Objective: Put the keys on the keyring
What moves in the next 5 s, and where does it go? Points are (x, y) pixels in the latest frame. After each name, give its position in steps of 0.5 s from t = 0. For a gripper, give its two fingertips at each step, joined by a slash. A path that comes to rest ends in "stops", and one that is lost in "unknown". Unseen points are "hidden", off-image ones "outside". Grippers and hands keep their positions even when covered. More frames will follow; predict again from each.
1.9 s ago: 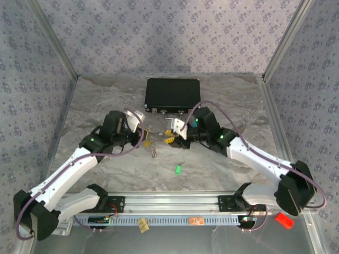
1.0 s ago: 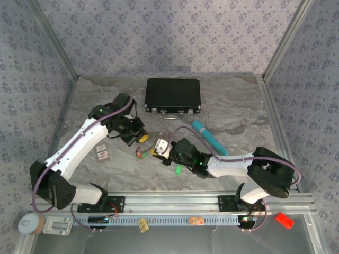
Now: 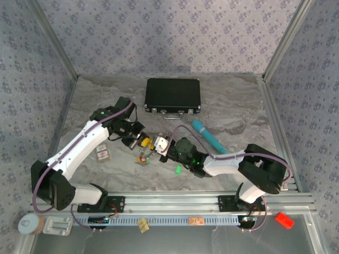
metal keyring disc with tagged keys: (148, 146) (151, 146) (153, 149) (156, 155) (156, 156) (170, 167) (170, 166) (169, 166) (169, 166) (168, 165) (164, 161)
robot's left gripper: (148, 143)/(148, 143) (133, 125)/(143, 120) (145, 139)/(148, 145) (154, 147)/(154, 152) (154, 151)/(154, 155) (156, 150)/(156, 151) (158, 137)/(160, 142) (157, 136)/(160, 141) (157, 136)/(160, 141) (157, 134)/(159, 140) (159, 146)/(160, 151)
robot's right gripper: (149, 144)/(149, 143) (153, 146)/(153, 146) (156, 148)/(156, 148) (156, 150)/(156, 150) (156, 150)/(156, 150) (167, 143)/(169, 138) (185, 169)/(190, 166) (183, 173)/(189, 170) (183, 173)/(187, 171) (184, 169)/(184, 169) (171, 154)/(171, 154)

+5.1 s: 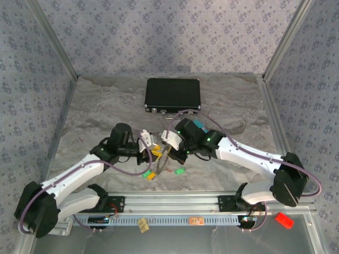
robot's left gripper: (160, 149)/(162, 154) (162, 156)/(163, 160) (162, 156)/(163, 159) (161, 157)/(161, 157) (161, 156)/(161, 156) (161, 156)/(161, 156) (159, 152)/(160, 156) (160, 154)/(160, 158) (161, 157)/(161, 159) stops
robot's right gripper: (168, 154)/(168, 154) (164, 155)/(164, 154) (162, 155)/(162, 154) (167, 155)/(169, 149) (163, 154)/(163, 152) (162, 155)/(162, 155) (164, 155)/(164, 155) (164, 157)/(164, 157) (162, 156)/(162, 156) (167, 155)/(167, 151) (165, 156)/(166, 151)

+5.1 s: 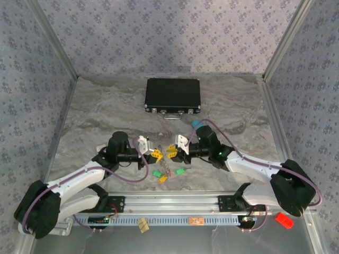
metal keyring disc with tagged keys: (164, 159) (164, 159) (163, 158) (163, 158) (164, 157) (165, 158) (167, 156) (183, 145) (195, 138) (201, 138) (201, 138)
robot's left gripper: (162, 156)/(162, 156) (162, 156)/(162, 156) (161, 152)/(162, 155) (162, 155)/(162, 155) (162, 154)/(162, 154) (163, 154)/(163, 154) (162, 149)/(163, 157) (156, 141)/(163, 159) (170, 160)/(181, 167) (176, 168)/(184, 167) (181, 166)/(185, 164)
robot's right gripper: (167, 156)/(167, 151) (163, 158)/(163, 155) (163, 155)/(163, 154) (164, 155)/(164, 155) (169, 158)/(169, 153) (164, 155)/(164, 153) (165, 153)/(165, 153) (184, 136)/(184, 136) (201, 131)/(201, 131) (205, 131)/(206, 131) (205, 131)/(205, 131)

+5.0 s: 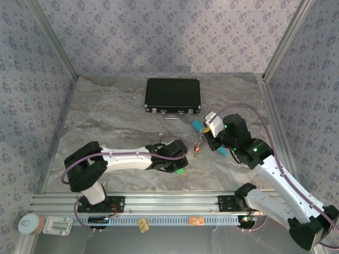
key with green tag: (182, 170) (182, 171) (182, 171) (183, 170) (184, 170) (184, 170) (181, 169) (177, 168) (167, 169) (159, 169) (160, 169)
robot's left gripper: (181, 166)/(185, 164) (180, 169)/(185, 166) (180, 169)/(184, 167) (181, 168)/(185, 166) (182, 168)/(186, 166) (183, 167)/(187, 165) (185, 167)/(186, 167) (177, 161)/(177, 161) (154, 166)/(154, 166) (153, 166)/(153, 166) (152, 166)/(159, 165)

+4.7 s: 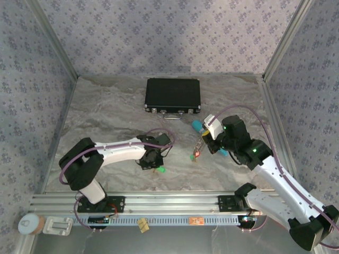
metal keyring disc with tagged keys: (200, 141) (200, 141) (200, 141) (200, 141) (199, 142) (190, 150) (178, 160) (171, 161) stops
key with green tag: (159, 169) (160, 169) (160, 169) (160, 168) (160, 167) hidden (160, 152) (162, 153) stops
robot's left gripper: (152, 166)/(155, 166) (152, 168)/(159, 165) (155, 167)/(159, 165) (157, 165)/(158, 165) (157, 161)/(157, 161) (164, 147)/(164, 147) (160, 152)/(160, 152) (164, 153)/(164, 153) stops
robot's right gripper: (203, 135)/(203, 135) (203, 135)/(203, 135) (203, 135)/(203, 135) (203, 135)/(203, 135) (203, 135)/(203, 135) (192, 145)/(192, 145) (179, 155)/(179, 155) (173, 157)/(173, 157) (170, 158)/(170, 157) stops

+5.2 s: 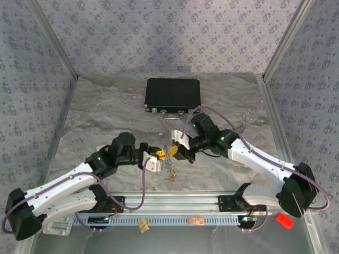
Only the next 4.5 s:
metal keyring disc with tagged keys: (169, 160) (169, 158) (169, 159) (169, 159) (169, 159) (166, 152) (158, 151) (150, 148) (149, 150) (150, 151)
key with green tag: (163, 155) (167, 156) (167, 155) (168, 156) (168, 156) (164, 149) (156, 147) (152, 148) stops
robot's left gripper: (165, 154)/(165, 156) (162, 145)/(163, 157) (165, 149)/(166, 158) (166, 151)/(167, 156) (167, 154)/(167, 154) (164, 146)/(164, 146) (151, 138)/(151, 138) (152, 142)/(152, 142) stops
robot's right gripper: (170, 156)/(170, 155) (170, 152)/(170, 152) (169, 153)/(169, 153) (169, 154)/(169, 154) (169, 154)/(169, 154) (174, 153)/(176, 145) (159, 160)/(163, 152) (150, 154)/(155, 146) (149, 152)/(153, 145) (151, 150)/(151, 149)

